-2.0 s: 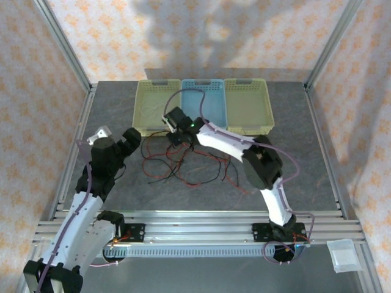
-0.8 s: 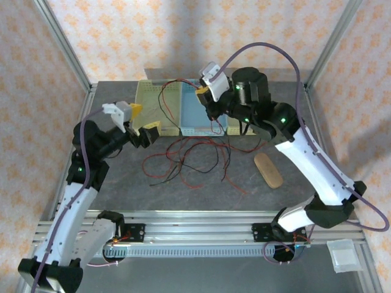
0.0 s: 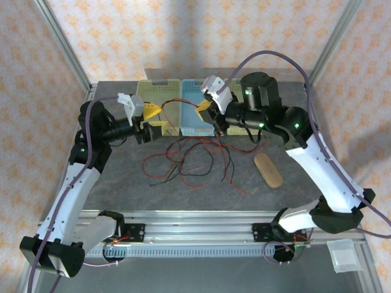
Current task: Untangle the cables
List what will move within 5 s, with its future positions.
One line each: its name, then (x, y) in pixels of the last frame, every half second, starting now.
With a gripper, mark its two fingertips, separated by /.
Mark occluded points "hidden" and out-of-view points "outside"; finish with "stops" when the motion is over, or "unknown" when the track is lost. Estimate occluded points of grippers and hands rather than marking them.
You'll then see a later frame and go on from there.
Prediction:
red cable: (199, 121) (199, 123) (197, 122) (189, 123) (183, 124) (181, 126) (179, 127) (177, 128) (178, 131) (181, 130) (181, 129)
black cable: (195, 139) (194, 142) (193, 141) (187, 144) (184, 145) (184, 145) (185, 145) (184, 146) stops
robot's left gripper: (161, 109)/(167, 122) (161, 109)/(166, 117) (165, 116)/(167, 122) (166, 120)/(166, 120) (165, 116)/(165, 116) (166, 114)/(166, 114) (166, 113)/(166, 113) (167, 113)/(167, 114) (167, 113)/(168, 119) (166, 118)/(168, 128) (173, 126)/(173, 129)
robot's right gripper: (198, 109)/(198, 109) (200, 114)/(200, 114) (195, 110)/(195, 110) (200, 101)/(200, 101) (190, 106)/(201, 97) (173, 142)/(179, 133) (166, 138)/(170, 131) (165, 135)/(166, 134) (168, 126)/(168, 126) (175, 115)/(175, 115) (174, 113)/(174, 113)

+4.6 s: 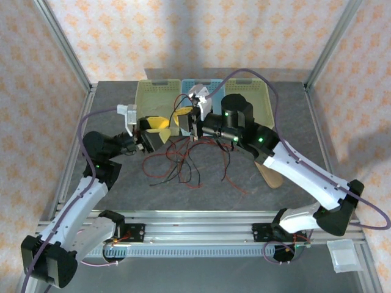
red cable: (181, 129) (181, 129) (184, 125) (192, 110) (203, 91) (212, 83) (217, 79) (230, 78) (243, 74) (252, 67) (258, 65)
black cable: (182, 145) (181, 144) (177, 136) (159, 116) (136, 102) (127, 100) (124, 99) (123, 98) (116, 98) (102, 96) (90, 99)
robot's left gripper: (169, 121)/(170, 130) (173, 127)/(173, 129) (165, 108)/(165, 108) (129, 83)/(129, 83) (89, 82)/(89, 82) (71, 87)/(71, 87) (59, 89)/(59, 89) (45, 85)/(45, 85) (29, 82)/(29, 82) (21, 94)/(21, 94) (16, 99)/(16, 99)
robot's right gripper: (175, 115)/(175, 115) (175, 113)/(175, 113) (182, 113)/(182, 113) (203, 99)/(203, 99) (240, 75)/(240, 75) (261, 70)/(261, 70) (278, 65)/(278, 65) (309, 66)/(309, 67) (328, 65)/(328, 65) (330, 63)/(330, 63) (346, 57)/(346, 57)

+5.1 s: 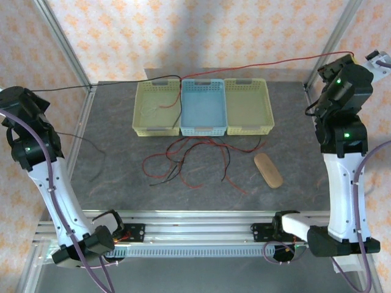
red cable: (257, 66) (307, 101) (300, 103) (294, 105) (284, 104) (269, 96) (265, 94) (264, 94) (261, 95) (258, 92) (236, 92)
black cable: (89, 107) (61, 131) (93, 132) (125, 133) (153, 139) (176, 153) (185, 156) (191, 157) stops
robot's left gripper: (15, 100)/(15, 100) (18, 104)/(18, 104) (41, 84)/(41, 84) (106, 83)/(106, 83) (172, 113)/(172, 113) (213, 135)/(213, 135) (216, 122)/(234, 131) (249, 105)/(262, 118) (262, 111)/(262, 112) (253, 106)/(253, 106) (211, 73)/(211, 74)
robot's right gripper: (351, 58)/(351, 58) (366, 63)/(366, 63) (349, 52)/(349, 52) (321, 47)/(321, 47) (293, 51)/(293, 51) (290, 55)/(290, 55) (290, 57)/(290, 57) (288, 58)/(288, 58) (288, 55)/(288, 55) (296, 65)/(296, 65) (237, 110)/(238, 110)

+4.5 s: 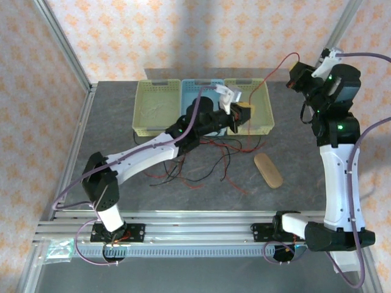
red cable: (258, 92) (236, 92) (214, 93) (200, 93) (200, 94) (200, 95) (199, 96) (199, 95) (201, 93) (215, 87) (241, 85)
robot's left gripper: (253, 106)/(253, 106) (212, 74)/(212, 74) (199, 74)/(199, 74) (204, 79)/(204, 79) (204, 82)/(204, 82) (204, 87)/(204, 87) (203, 85)/(203, 85) (199, 83)/(199, 83) (196, 82)/(196, 82) (183, 84)/(205, 93) (186, 120)/(207, 124)
robot's right gripper: (296, 64)/(296, 64) (239, 109)/(240, 109) (222, 97)/(246, 87) (211, 100)/(232, 75) (201, 95)/(219, 67) (191, 105)/(208, 79) (198, 94)/(213, 80) (200, 94)/(211, 86) (206, 93)/(208, 92) (220, 80)/(220, 80) (249, 78)/(249, 78)

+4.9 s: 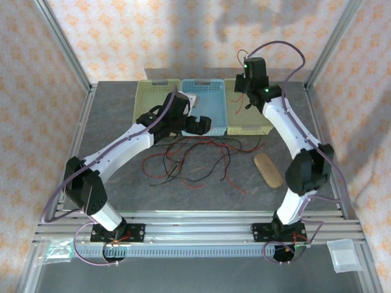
red cable: (241, 82) (243, 95) (245, 107) (246, 111) stops
black cable: (191, 157) (191, 157) (191, 157) (191, 157) (191, 157) (191, 157) (191, 157) (191, 157) (191, 157) (199, 144) (210, 126)
robot's left gripper: (187, 118)/(207, 123) (176, 114)/(198, 115) (171, 114)/(193, 114) (166, 114)/(189, 116) (183, 132)/(205, 135) (199, 150)/(220, 156) (209, 150)/(230, 157) (204, 145)/(224, 149) (203, 144)/(224, 148) (191, 134)/(211, 135) (170, 110)/(193, 113)
robot's right gripper: (245, 79)/(245, 79) (251, 86)/(251, 86) (246, 105)/(246, 105) (243, 99)/(255, 103) (227, 104)/(239, 105) (240, 150)/(247, 154) (241, 148)/(245, 152) (237, 149)/(241, 153) (238, 151)/(239, 151) (238, 132)/(238, 132) (244, 93)/(244, 93)

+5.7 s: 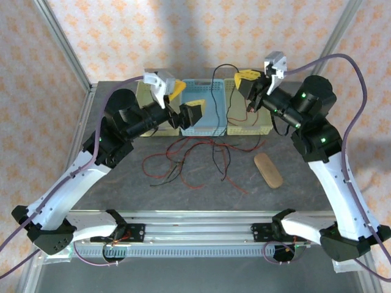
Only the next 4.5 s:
black cable: (221, 116) (214, 108) (210, 101) (219, 96) (224, 92) (225, 90) (211, 91) (198, 130) (205, 108) (215, 96)
robot's left gripper: (185, 84)/(203, 100) (198, 86)/(214, 103) (215, 99)/(221, 109) (226, 103)/(232, 109) (226, 107)/(231, 110) (226, 107)/(226, 107) (189, 87)/(189, 87) (183, 77)/(183, 77) (185, 86)/(185, 86) (193, 115)/(195, 116)
robot's right gripper: (237, 75)/(237, 75) (235, 64)/(235, 64) (236, 45)/(236, 45) (242, 34)/(242, 34) (246, 32)/(246, 32) (248, 32)/(248, 32) (274, 69)/(274, 69) (211, 124)/(211, 124) (224, 99)/(224, 99) (246, 46)/(246, 46)

